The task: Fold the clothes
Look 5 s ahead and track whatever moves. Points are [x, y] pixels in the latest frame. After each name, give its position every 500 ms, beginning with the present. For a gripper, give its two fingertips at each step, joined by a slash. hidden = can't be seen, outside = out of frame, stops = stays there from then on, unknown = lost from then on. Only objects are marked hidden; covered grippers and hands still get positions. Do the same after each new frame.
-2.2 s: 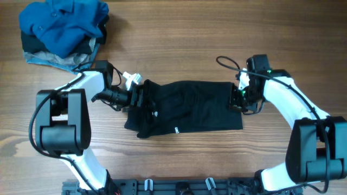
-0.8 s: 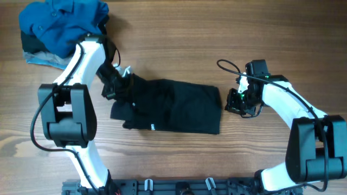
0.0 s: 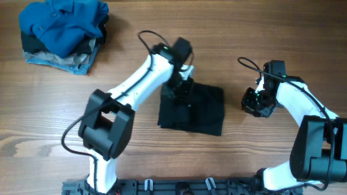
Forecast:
black shirt: [192, 108] [191, 107] [191, 105] [191, 105] [191, 105] [191, 105] [191, 105] [198, 106] [203, 106] stops
robot's left gripper: [183, 101]/[191, 102] [181, 107]/[201, 109] [162, 87]/[183, 86] [156, 87]/[177, 86] [153, 87]/[175, 86] [153, 87]/[175, 86] [152, 87]/[174, 87] [152, 86]/[175, 86] [152, 86]/[175, 86] [156, 85]/[172, 85] [162, 83]/[164, 83]
robot's right gripper: [242, 109]/[245, 110] [231, 104]/[240, 108] [203, 101]/[212, 101] [199, 103]/[206, 102] [201, 105]/[209, 102] [186, 107]/[198, 104] [194, 105]/[195, 105] [212, 114]/[212, 114] [219, 107]/[226, 109] [217, 98]/[218, 98] [203, 93]/[203, 93]

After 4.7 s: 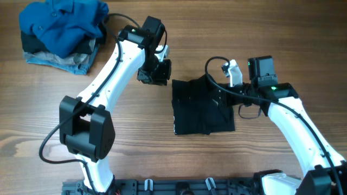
black shirt: [203, 106] [203, 106] [210, 106] [213, 106] [214, 107] [216, 106] [216, 107] [218, 108] [219, 108] [218, 108] [215, 107]
robot's left gripper: [164, 83]/[165, 83] [156, 81]/[164, 81] [171, 80]/[176, 80] [185, 79]/[185, 79] [179, 91]/[186, 91] [184, 79]/[184, 79] [196, 97]/[196, 97] [187, 92]/[194, 91] [196, 111]/[196, 111] [186, 116]/[187, 115] [168, 89]/[172, 88]
robot's right gripper: [209, 93]/[209, 93] [211, 105]/[211, 105] [222, 104]/[222, 104] [225, 78]/[225, 78] [228, 99]/[229, 99] [229, 88]/[230, 88] [217, 88]/[217, 88] [223, 99]/[223, 100] [238, 83]/[240, 84] [239, 85]/[241, 86] [243, 90]/[245, 91]

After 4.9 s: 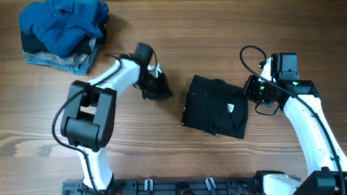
robot's left gripper: [169, 96]/[172, 94] [195, 103]/[195, 103] [185, 105]/[185, 105] [178, 78]/[182, 78] [189, 114]/[196, 113] [193, 118]/[193, 118] [183, 67]/[184, 67] [173, 92]/[183, 89] [179, 104]/[202, 102] [177, 101]/[200, 98] [176, 107]/[199, 102]
robot's right gripper: [243, 90]/[244, 91] [244, 89]/[246, 90] [244, 83]/[245, 84] [232, 76]/[233, 77] [230, 108]/[230, 108] [241, 90]/[241, 91] [230, 89]/[231, 89] [228, 96]/[228, 96] [228, 100]/[228, 100] [222, 95]/[222, 95] [222, 105]/[222, 105]

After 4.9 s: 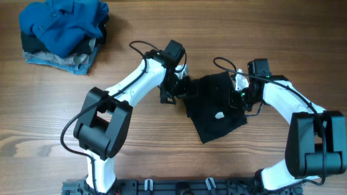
black shirt: [215, 106] [216, 105] [217, 105] [217, 104] [219, 104] [219, 105] [221, 104] [219, 104] [179, 59] [121, 24] [68, 16]
robot's left gripper: [177, 103]/[200, 99] [190, 106]/[210, 98] [203, 101]/[212, 98] [193, 95]/[207, 91] [200, 106]/[216, 102] [199, 107]/[215, 97] [205, 110]/[220, 103] [211, 106]/[211, 105] [177, 71]/[178, 71] outside [60, 27]/[73, 11]
robot's right gripper: [221, 105]/[222, 105] [222, 105]/[222, 105] [222, 104]/[222, 105] [224, 97]/[224, 97] [229, 97]/[229, 97] [229, 97]/[229, 97] [229, 97]/[229, 97] [230, 101]/[230, 101] [244, 80]/[244, 80] [243, 86]/[243, 86] [242, 85]/[242, 85]

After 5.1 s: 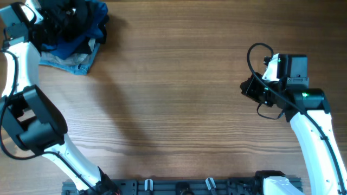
black shirt: [67, 17] [61, 17] [59, 17] stops
robot's left gripper: [60, 28]/[73, 12] [65, 23]/[86, 17] [94, 47]/[123, 56] [94, 48]/[123, 56] [94, 48]/[123, 56] [94, 48]/[123, 56] [94, 48]/[123, 56] [94, 48]/[123, 56] [90, 41]/[121, 52] [80, 83]/[114, 89] [78, 99]/[112, 103]
robot's right gripper: [242, 85]/[242, 85] [248, 81]/[248, 81] [247, 92]/[275, 90] [252, 91]/[273, 101] [234, 104]/[264, 88] [220, 117]/[245, 99] stops

